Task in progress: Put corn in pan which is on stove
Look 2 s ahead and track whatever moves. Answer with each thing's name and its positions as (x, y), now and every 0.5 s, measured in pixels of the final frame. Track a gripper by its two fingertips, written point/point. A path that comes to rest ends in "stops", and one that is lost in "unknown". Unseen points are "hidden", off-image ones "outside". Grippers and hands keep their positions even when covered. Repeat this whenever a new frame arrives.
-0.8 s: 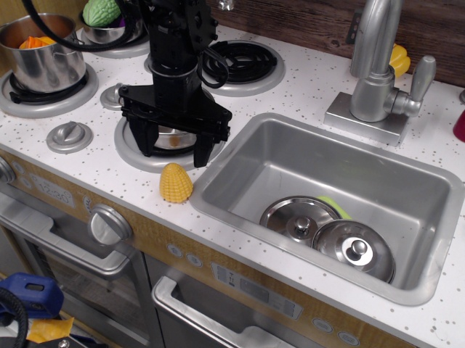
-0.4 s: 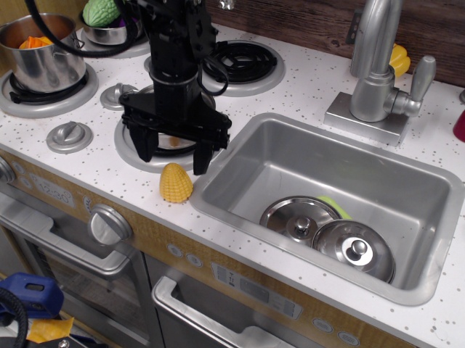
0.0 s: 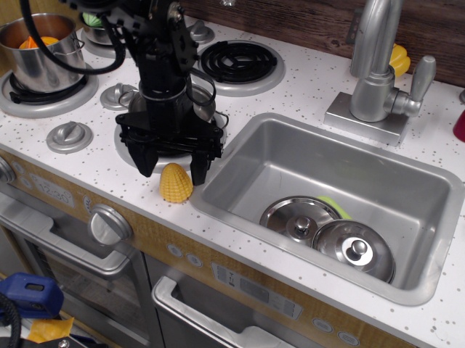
yellow toy corn: (176, 184) (174, 185) (172, 171) (168, 136) (165, 102)
black robot gripper: (147, 176)/(198, 184) (149, 184)/(189, 190) (149, 174)/(181, 180) (147, 136)/(176, 146) (145, 99)/(171, 112)

